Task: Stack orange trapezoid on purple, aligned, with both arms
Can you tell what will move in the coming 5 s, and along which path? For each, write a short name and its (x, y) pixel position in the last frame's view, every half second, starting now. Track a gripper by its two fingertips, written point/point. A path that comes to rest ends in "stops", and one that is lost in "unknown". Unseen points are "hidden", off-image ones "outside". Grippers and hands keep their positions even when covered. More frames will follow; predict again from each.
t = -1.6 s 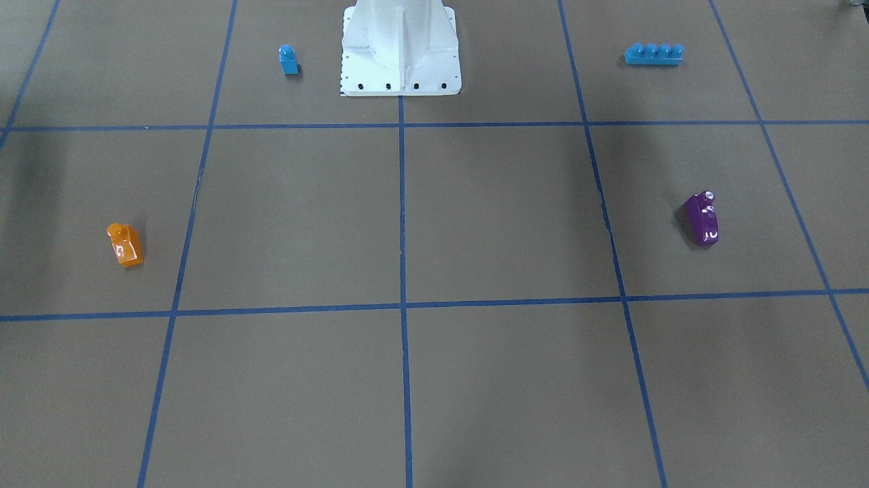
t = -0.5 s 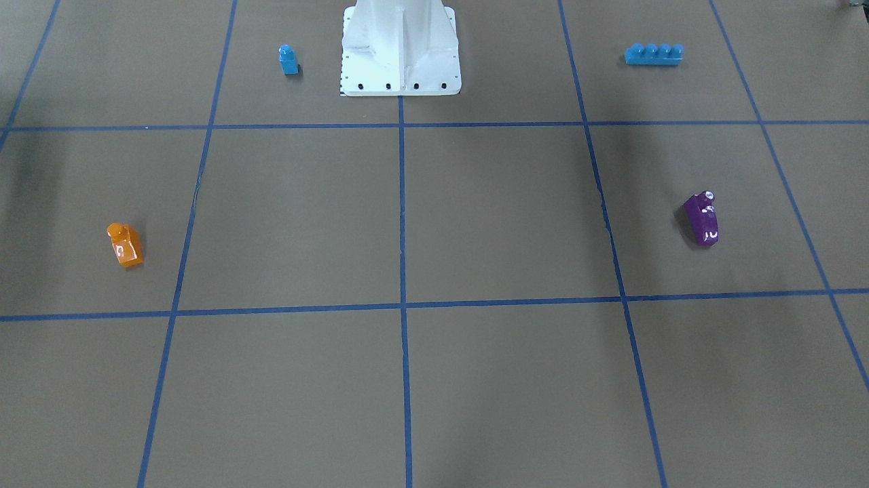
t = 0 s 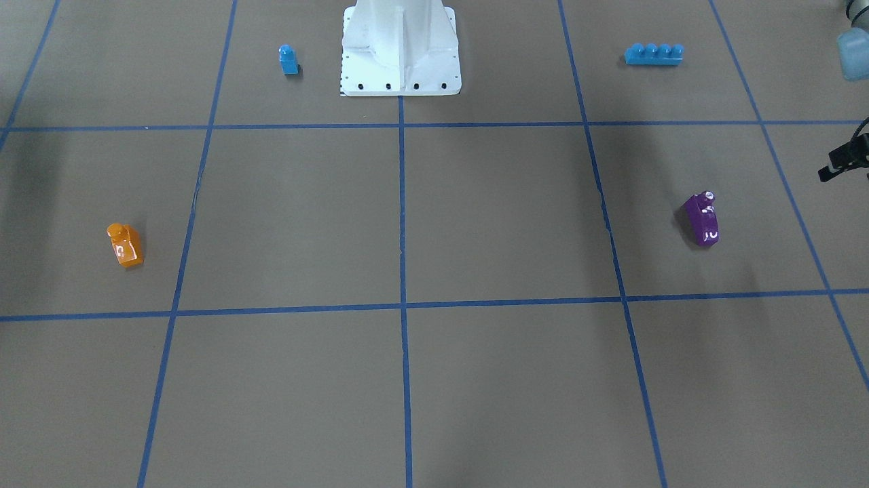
purple trapezoid block: (702, 220) (702, 220) (702, 220) (702, 220) (671, 227) (630, 237) (509, 219) (451, 219) (411, 225) stops
robot's left gripper: (866, 183)/(820, 180) (789, 193)/(747, 194) (744, 200)/(701, 200) (727, 207)/(684, 206) (705, 211)/(689, 210) (646, 226)/(629, 225) (498, 199)/(480, 198) (421, 208)/(403, 207) (415, 213)/(398, 213) stops

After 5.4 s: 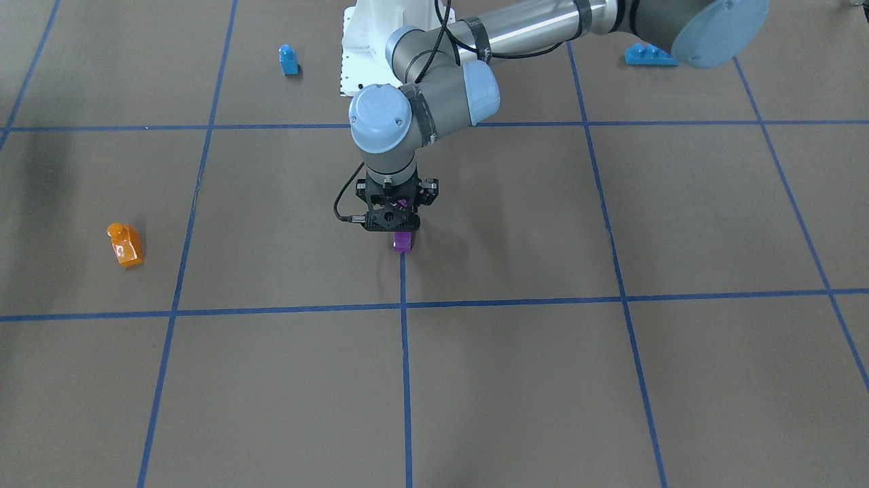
orange trapezoid block: (125, 245) (125, 245) (125, 245) (125, 245) (125, 245) (132, 244) (149, 242) (166, 239) (229, 227) (309, 210) (387, 194)
robot's left gripper: (415, 209)/(389, 209) (423, 210)/(376, 209) (441, 201)/(390, 202) (448, 200)/(396, 201) (449, 200)/(397, 201) (448, 198)/(396, 199) (452, 197)/(400, 198) (495, 197)/(443, 197) (564, 194)/(512, 189) (586, 192)/(534, 187) (585, 192)/(534, 187)
robot's right gripper: outside outside (72, 242)/(19, 251) (141, 235)/(91, 248) (152, 234)/(105, 247) (146, 235)/(102, 246) (142, 238)/(117, 245) (164, 237)/(146, 241) (268, 217)/(250, 219) (370, 187)/(352, 187) (398, 190)/(380, 190)

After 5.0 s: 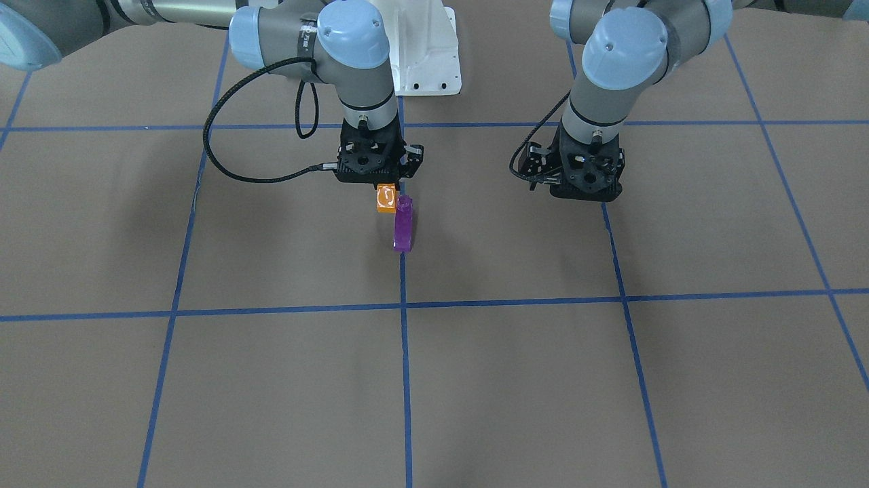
robot's left gripper: (586, 192)/(534, 187) (585, 192)/(533, 187) (585, 191)/(533, 187) (585, 192)/(533, 187) (585, 192)/(534, 187) (585, 192)/(533, 187) (585, 192)/(533, 187) (585, 192)/(533, 187) (584, 191)/(532, 187) (605, 196)/(552, 191) (720, 204)/(664, 193)
robot's right gripper: (397, 190)/(380, 190) (408, 195)/(390, 194) (408, 196)/(390, 195) (410, 197)/(393, 196) (409, 199)/(392, 199) (409, 201)/(392, 200) (409, 202)/(392, 201) (411, 200)/(393, 200) (427, 194)/(380, 196) (382, 203)/(330, 205) (215, 224)/(159, 230)

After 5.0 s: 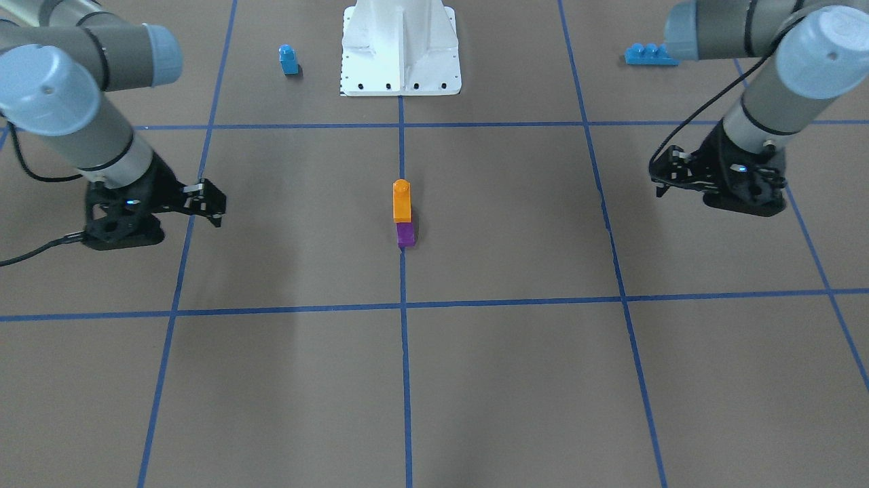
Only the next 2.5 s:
robot's left gripper: (716, 204)/(660, 194) (847, 193)/(788, 182) outside outside stops
robot's right gripper: (221, 224)/(165, 230) (36, 220)/outside outside outside stops

